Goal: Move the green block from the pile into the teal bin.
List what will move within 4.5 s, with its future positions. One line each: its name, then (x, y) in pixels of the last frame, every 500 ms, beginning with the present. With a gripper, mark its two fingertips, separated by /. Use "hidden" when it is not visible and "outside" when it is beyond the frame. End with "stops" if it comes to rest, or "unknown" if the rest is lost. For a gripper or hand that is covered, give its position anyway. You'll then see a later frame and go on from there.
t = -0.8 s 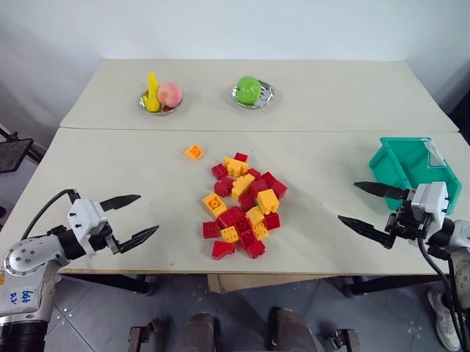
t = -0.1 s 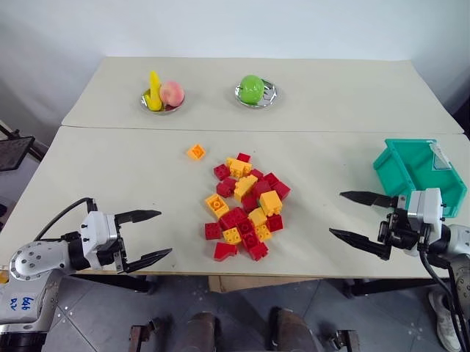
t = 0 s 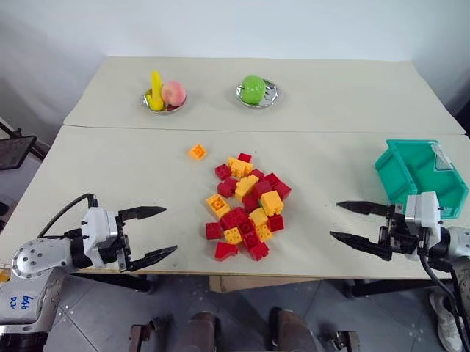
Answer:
green block: (264, 202) hidden (278, 186) (280, 187) (280, 187) (277, 186) (276, 186) (278, 184) (408, 150) (411, 169)
yellow cube block: (272, 203) (268, 203) (271, 160) (273, 141) (272, 141) stops
red cube block: (262, 189) (258, 189) (256, 159) (258, 146) stops
red cube block: (281, 191) (278, 191) (283, 179) (288, 175) (287, 175) (285, 175) (282, 173) (278, 171) stops
red cube block: (272, 181) (267, 180) (264, 173) (265, 170) (264, 170) (261, 170) stops
yellow sloped block: (258, 217) (255, 216) (262, 211) stops
left gripper: (167, 209)/(178, 246) (182, 210)/(192, 250) (173, 202)/(188, 239) (169, 199)/(186, 233) (172, 193)/(188, 227) (175, 190)/(190, 223) (174, 194)/(190, 226) (179, 195)/(193, 230) (215, 179)/(227, 219) (226, 176)/(239, 216)
right gripper: (336, 204)/(329, 232) (243, 221)/(245, 224) (251, 198)/(253, 201) (270, 198)/(271, 203) (330, 203)/(321, 222) (322, 194)/(307, 217) (291, 183)/(274, 201) (283, 180)/(271, 193) (411, 147)/(395, 156) (427, 156)/(421, 160)

